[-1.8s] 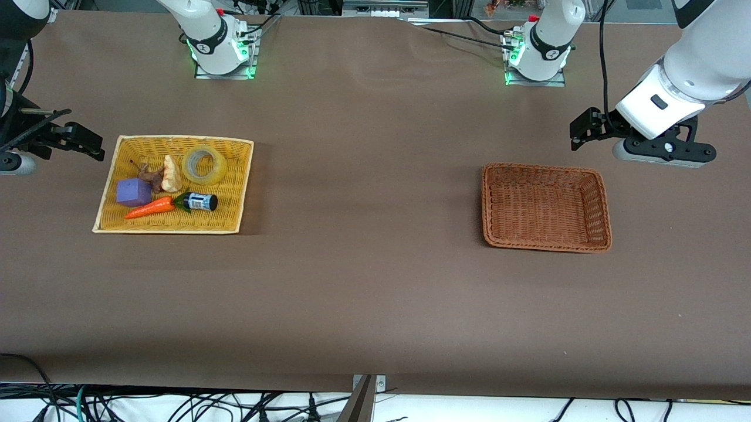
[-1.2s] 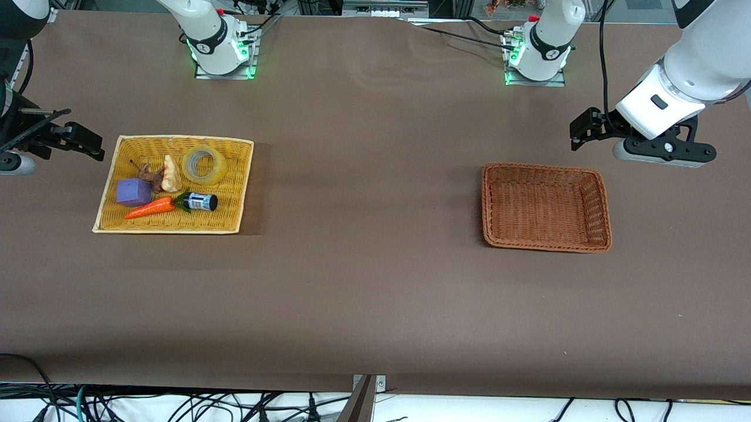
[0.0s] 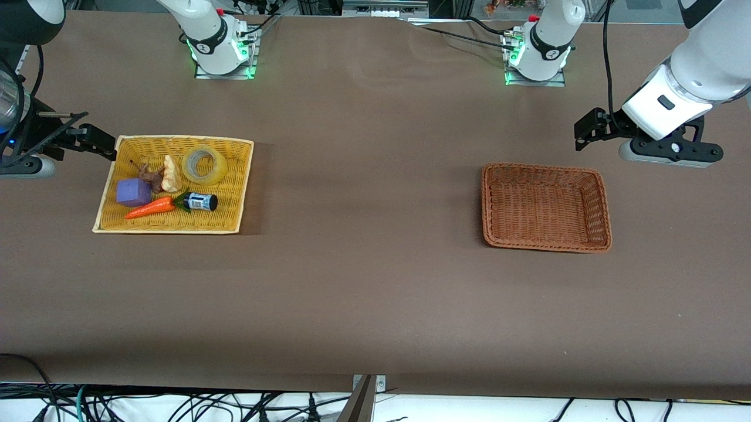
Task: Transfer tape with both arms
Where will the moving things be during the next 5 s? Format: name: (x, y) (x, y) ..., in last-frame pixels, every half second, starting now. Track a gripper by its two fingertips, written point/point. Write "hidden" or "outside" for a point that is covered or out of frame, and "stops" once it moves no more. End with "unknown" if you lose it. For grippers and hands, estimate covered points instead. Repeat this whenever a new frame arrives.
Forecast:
yellowish tape roll: (204, 165) (204, 165) (204, 165) (204, 165) (204, 165) (204, 165) (204, 165) (204, 165) (204, 165) (204, 165) (222, 164)
robot's right gripper: (64, 156)/(112, 157) (67, 160)/(115, 160) (76, 161)/(122, 162) (137, 152)/(175, 155) (163, 148)/(197, 153) (173, 152)/(205, 158) (192, 160)/(222, 166) (206, 163)/(235, 169) (209, 164)/(238, 168) (209, 166)/(233, 168) (215, 168)/(222, 168)

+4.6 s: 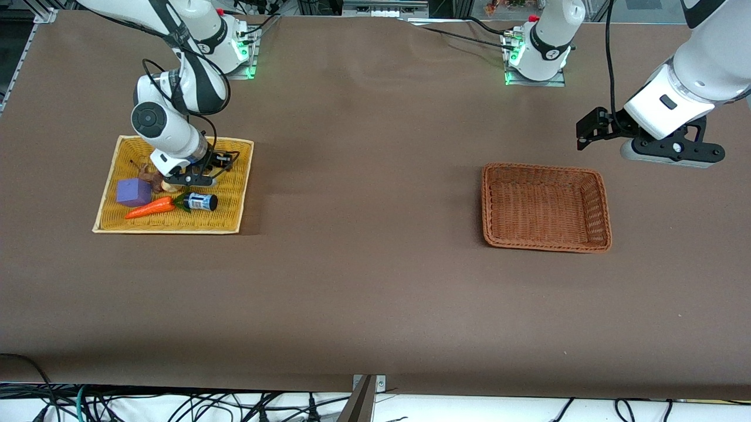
yellowish tape roll: (204, 165) (229, 163) (254, 161) (280, 160) (327, 171) (354, 176) hidden hidden hidden (363, 193) (363, 193)
robot's left gripper: (580, 145)/(627, 151) (580, 145)/(627, 151) (580, 145)/(627, 151) (581, 146)/(628, 151) (581, 146)/(628, 151) (581, 146)/(628, 151) (581, 146)/(628, 151) (581, 146)/(628, 151) (581, 145)/(628, 151) (540, 147)/(582, 156) (452, 162)/(490, 171)
robot's right gripper: (210, 167)/(228, 169) (214, 167)/(221, 168) (202, 157)/(210, 158) (293, 157)/(301, 159) (337, 174)/(344, 175) (361, 179)/(368, 180) (371, 190)/(378, 191) (370, 195)/(385, 197) (346, 198)/(380, 201) (218, 234)/(259, 239) (79, 196)/(120, 203)

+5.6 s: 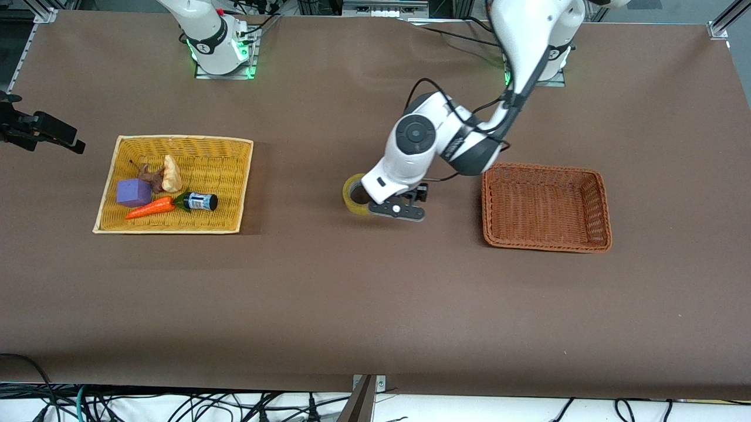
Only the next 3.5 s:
yellowish tape roll: (363, 193) (362, 194) (359, 197) (395, 199) (468, 201) (521, 203) (524, 205) (527, 206)
robot's left gripper: (376, 194)/(409, 200) (359, 188)/(388, 193) (370, 196)/(379, 198) (383, 196)/(390, 197) (486, 197)/(494, 197) (539, 208)/(547, 209) (531, 205)/(552, 210) (533, 204)/(571, 214)

